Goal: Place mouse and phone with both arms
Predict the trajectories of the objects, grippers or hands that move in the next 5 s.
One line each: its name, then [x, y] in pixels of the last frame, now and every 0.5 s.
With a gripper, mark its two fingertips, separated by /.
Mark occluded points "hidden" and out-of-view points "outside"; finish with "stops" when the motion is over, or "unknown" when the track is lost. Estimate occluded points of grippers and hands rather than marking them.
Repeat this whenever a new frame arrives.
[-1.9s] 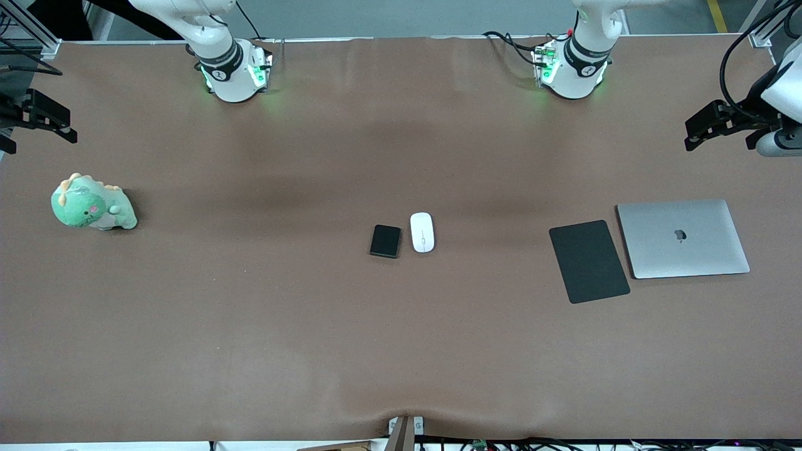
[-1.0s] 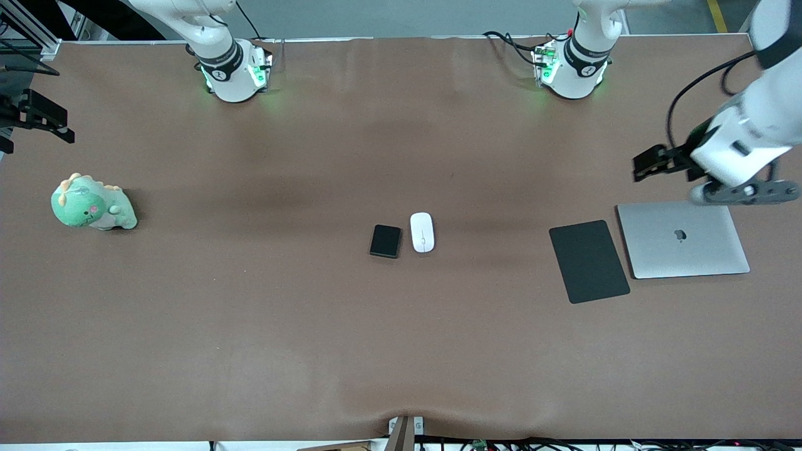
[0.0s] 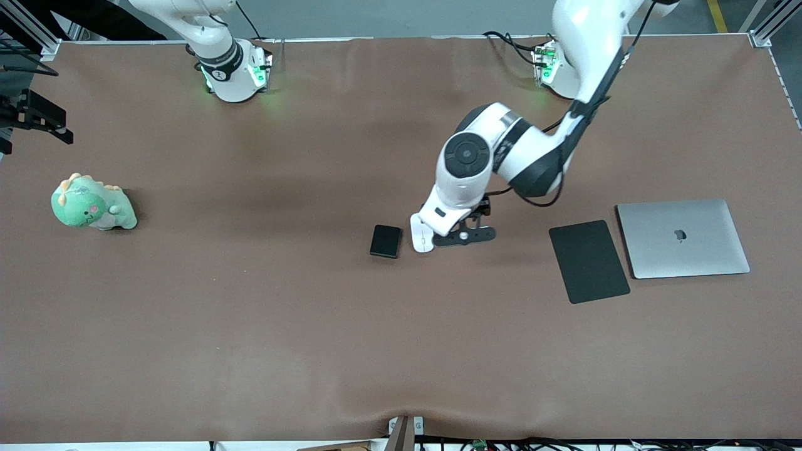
white computer mouse: [422, 232] hidden hidden hidden hidden hidden hidden [608, 250] [596, 249] [586, 252] [586, 255]
robot's left gripper: [436, 223]/[472, 218] [409, 233]/[441, 228] [408, 232]/[437, 227] [410, 234]/[436, 229] [413, 238]/[434, 235] [448, 253]/[472, 250] [541, 260]/[567, 258] [610, 254]/[635, 254] [583, 249]/[606, 250] [575, 254]/[596, 254] [578, 260]/[599, 260]
robot's right gripper: [13, 149]/[70, 139] [10, 148]/[67, 139] [9, 148]/[66, 139] [9, 148]/[66, 139] [12, 149]/[69, 139] [11, 149]/[68, 140] [11, 152]/[69, 142] [68, 180]/[119, 166] [118, 203]/[164, 185] [197, 201]/[242, 190] [293, 193]/[336, 189]

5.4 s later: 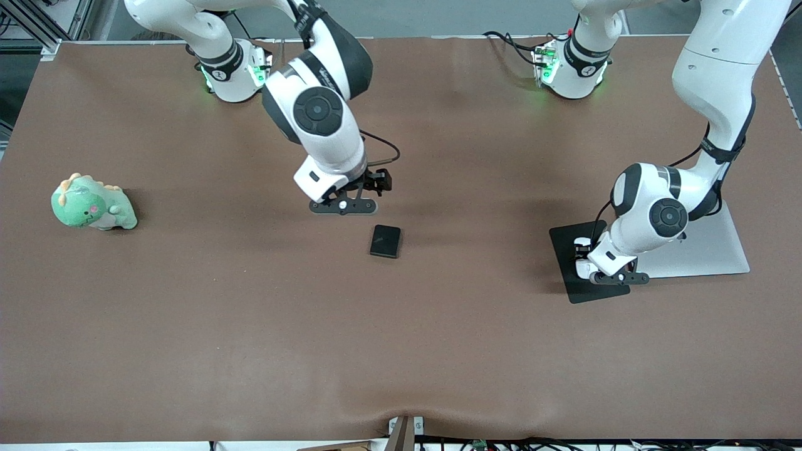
small black phone: [386, 241] [386, 241] [386, 241] [386, 241] [386, 241] [378, 245] [368, 251] [359, 257] [313, 258] [260, 257] [217, 256]
robot's left gripper: [575, 259]/[600, 260] [602, 268]/[639, 266] [685, 274]/[733, 266] [703, 226]/[755, 217] [695, 203]/[745, 195] [696, 172]/[749, 164] [704, 173]/[757, 167] [701, 169]/[755, 166] [712, 163]/[767, 161] stops
robot's right gripper: [339, 192]/[378, 192] [351, 204]/[387, 206] [360, 229]/[393, 232] [363, 235]/[394, 239] [369, 239]/[400, 244] [376, 235]/[406, 239] [374, 233]/[401, 237] [351, 245]/[378, 252] [298, 250]/[327, 256] [251, 244]/[280, 248] [197, 251]/[225, 252]

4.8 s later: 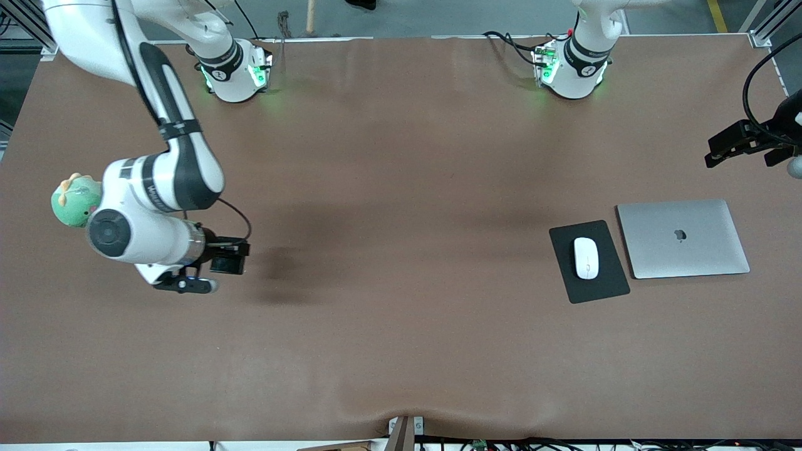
small black phone: [228, 257] [203, 254] [194, 240] [187, 228] stops
robot's right gripper: [217, 248]/[246, 250] [192, 248]/[219, 248] [180, 234]/[205, 233] [174, 223]/[198, 221] [168, 218]/[198, 216] [138, 230]/[171, 227] [79, 239]/[119, 228] [24, 207]/[70, 188] [16, 158]/[69, 142] [36, 158]/[87, 142] [34, 151]/[86, 136]

